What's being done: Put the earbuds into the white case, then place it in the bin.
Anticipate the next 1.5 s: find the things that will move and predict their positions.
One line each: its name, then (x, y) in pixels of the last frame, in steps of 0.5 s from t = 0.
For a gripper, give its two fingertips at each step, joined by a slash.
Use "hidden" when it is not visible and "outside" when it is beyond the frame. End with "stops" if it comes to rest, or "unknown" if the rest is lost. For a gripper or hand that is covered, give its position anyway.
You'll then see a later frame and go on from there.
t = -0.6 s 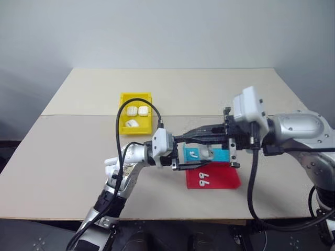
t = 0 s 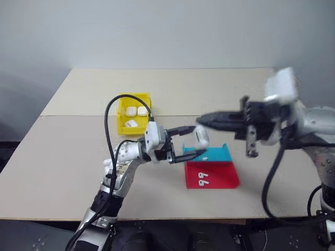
white earbud case: (201, 138) (161, 72) hidden (138, 121)
left gripper: (196, 127)/(207, 150) (139, 82)/(158, 86) (121, 96)/(140, 95) (121, 87)/(144, 88)
right gripper: (196, 119)/(196, 121) (214, 108)/(214, 110) (215, 120)/(215, 122) (218, 128)/(218, 130)

